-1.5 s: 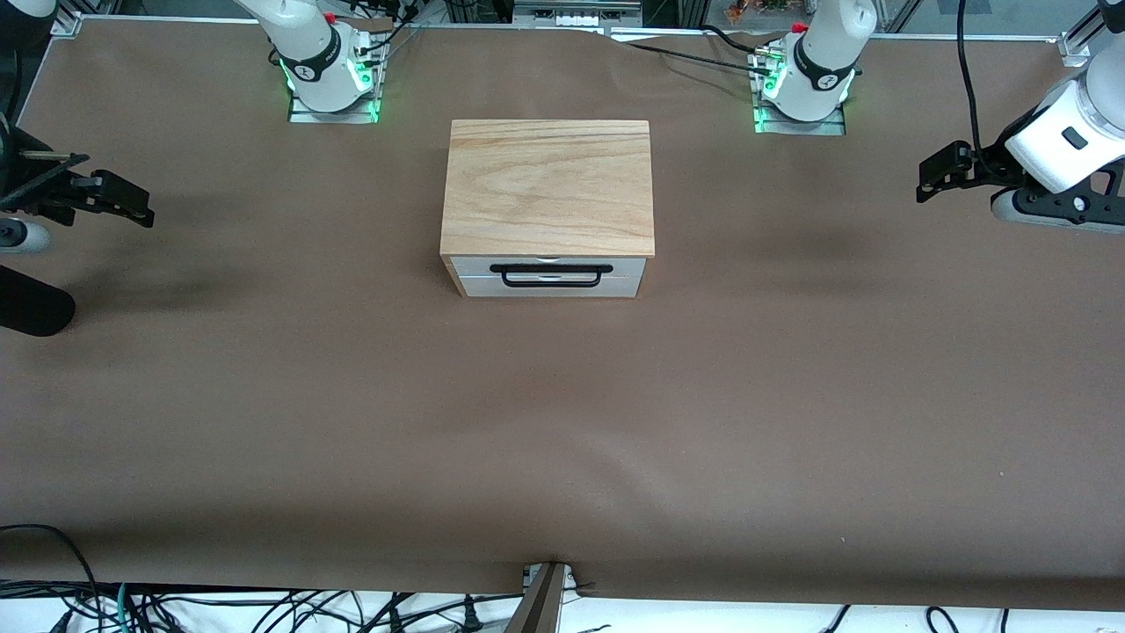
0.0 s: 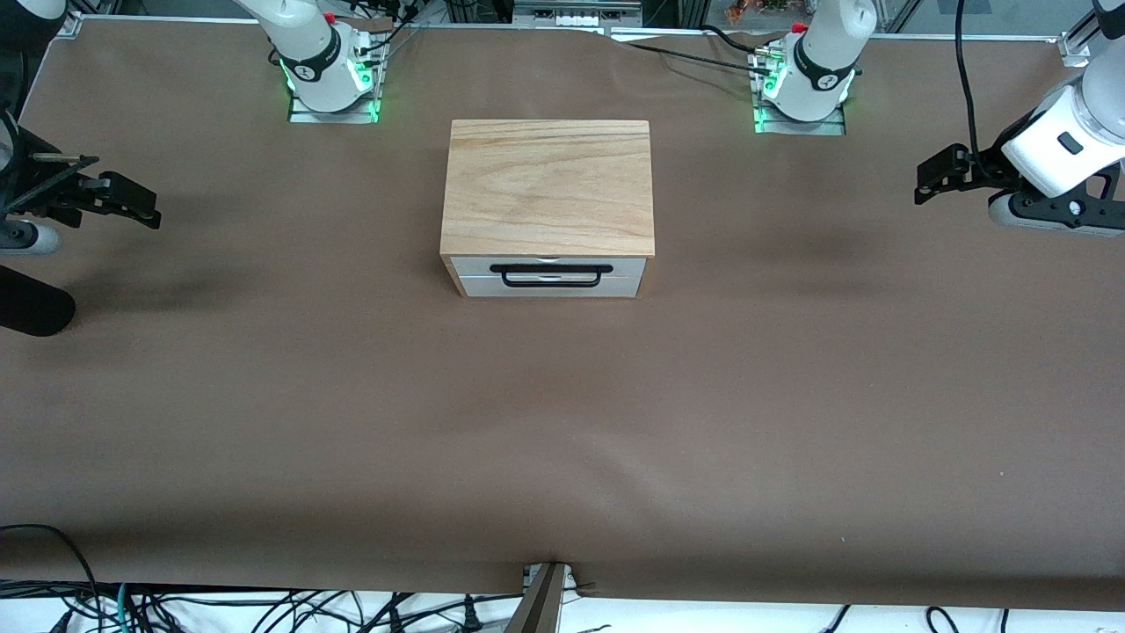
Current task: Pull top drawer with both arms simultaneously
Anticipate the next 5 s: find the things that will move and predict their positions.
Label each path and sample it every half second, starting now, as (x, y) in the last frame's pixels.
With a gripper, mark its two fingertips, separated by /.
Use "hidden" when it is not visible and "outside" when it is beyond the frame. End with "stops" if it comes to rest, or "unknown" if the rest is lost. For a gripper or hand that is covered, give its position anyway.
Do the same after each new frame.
robot's left gripper: (919, 196)/(987, 205) (918, 201)/(986, 209) (918, 201)/(986, 209) (914, 213)/(981, 222) (882, 260)/(944, 268) (819, 291)/(873, 300) (721, 285)/(764, 297) (656, 276)/(684, 291) (628, 272)/(644, 295) (611, 265)/(620, 293) (593, 269)/(600, 295)
robot's right gripper: (82, 221)/(154, 222) (82, 221)/(154, 222) (82, 221)/(154, 222) (99, 237)/(170, 237) (136, 250)/(202, 248) (234, 279)/(279, 273) (284, 305)/(311, 292) (330, 323)/(346, 305) (366, 329)/(376, 308) (427, 336)/(432, 314) (461, 336)/(463, 313)

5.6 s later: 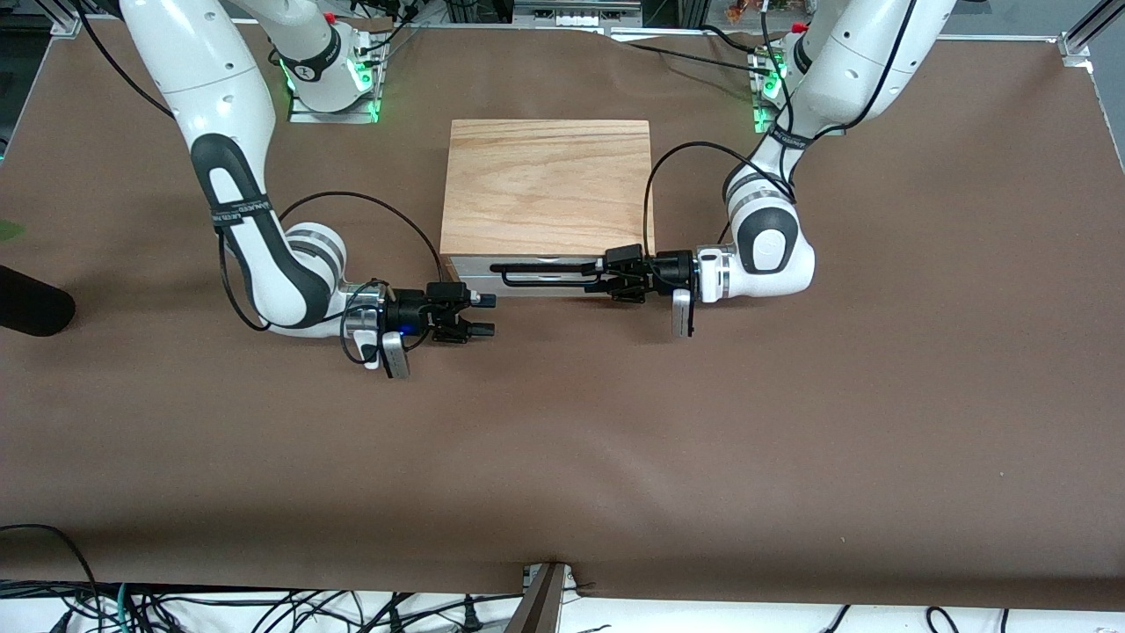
robot's right gripper: (496, 327)/(497, 300) (513, 317)/(515, 290) (527, 310)/(529, 282) (531, 307)/(533, 282) (534, 304)/(535, 285) (540, 291)/(541, 271) (539, 291)/(539, 272) (541, 287)/(541, 270) stops

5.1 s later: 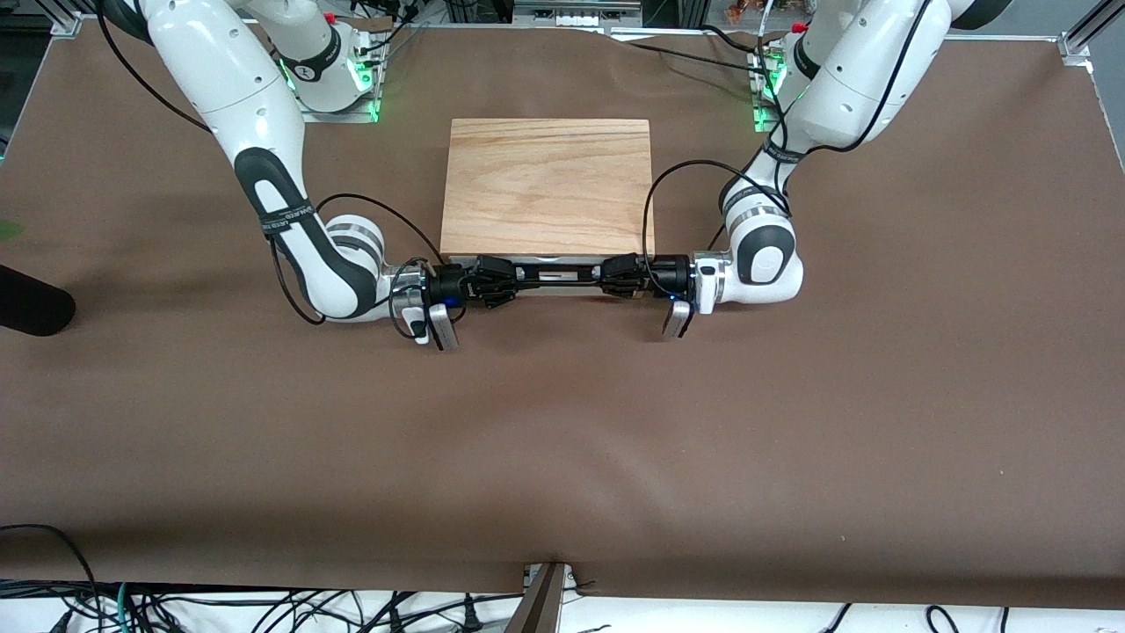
white-fronted wooden top drawer with black handle: (547, 207) (547, 210) (547, 218) (547, 225) (547, 235) (547, 245) (547, 256) (547, 262) (546, 268) (545, 279) (545, 283)
robot's left gripper: (577, 275)/(577, 279) (577, 278)/(577, 282) (576, 290)/(576, 293) (576, 299)/(576, 301) (576, 307)/(576, 310) (575, 321)/(575, 323) (577, 330)/(576, 332) (577, 337)/(577, 339) (581, 343)/(581, 344) (616, 362)/(617, 361) (633, 360)/(639, 356)
robot's right gripper: (541, 279)/(541, 273) (540, 283)/(540, 277) (539, 293)/(539, 288) (539, 302)/(539, 297) (539, 311)/(539, 306) (538, 323)/(538, 319) (539, 334)/(539, 329) (539, 341)/(540, 337) (539, 345)/(540, 341) (529, 369)/(529, 363) (509, 394)/(510, 379)

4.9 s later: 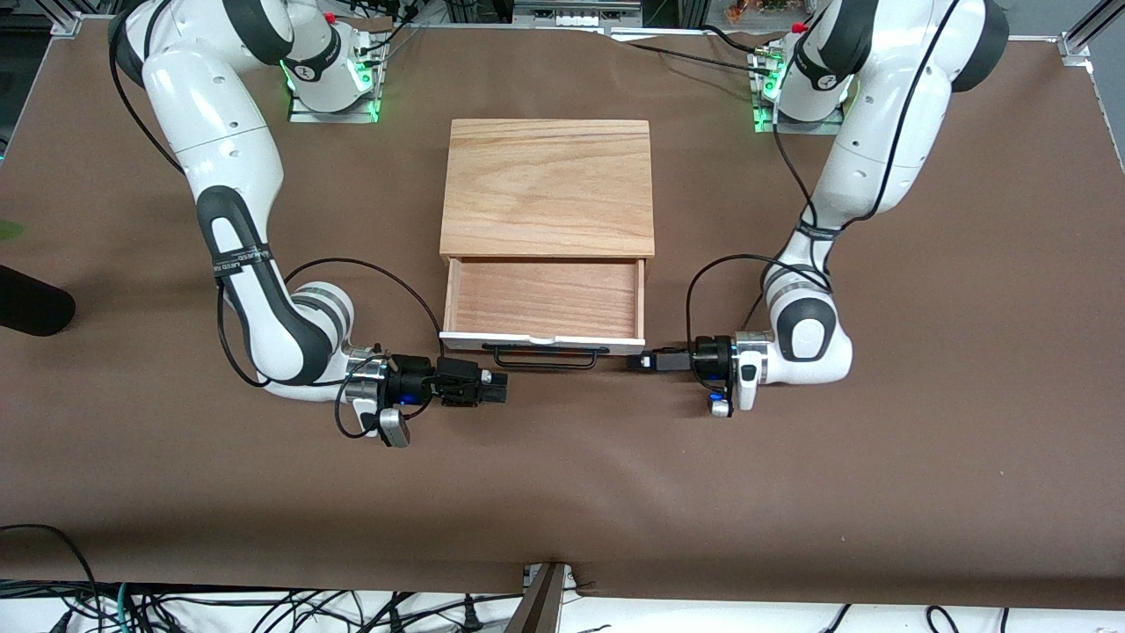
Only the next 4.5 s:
robot's left gripper: (627, 360)/(631, 356) (653, 353)/(665, 352) (682, 316)/(706, 322) (732, 279)/(768, 290) (798, 240)/(846, 259) (861, 223)/(923, 243) (886, 212)/(951, 224) (908, 191)/(980, 201) stops
robot's right gripper: (508, 394)/(510, 380) (501, 402)/(506, 384) (477, 417)/(493, 393) (419, 420)/(451, 400) (348, 430)/(393, 409) (234, 403)/(289, 382) (99, 344)/(164, 329) (31, 264)/(101, 252) (15, 229)/(87, 231) (35, 225)/(106, 225)

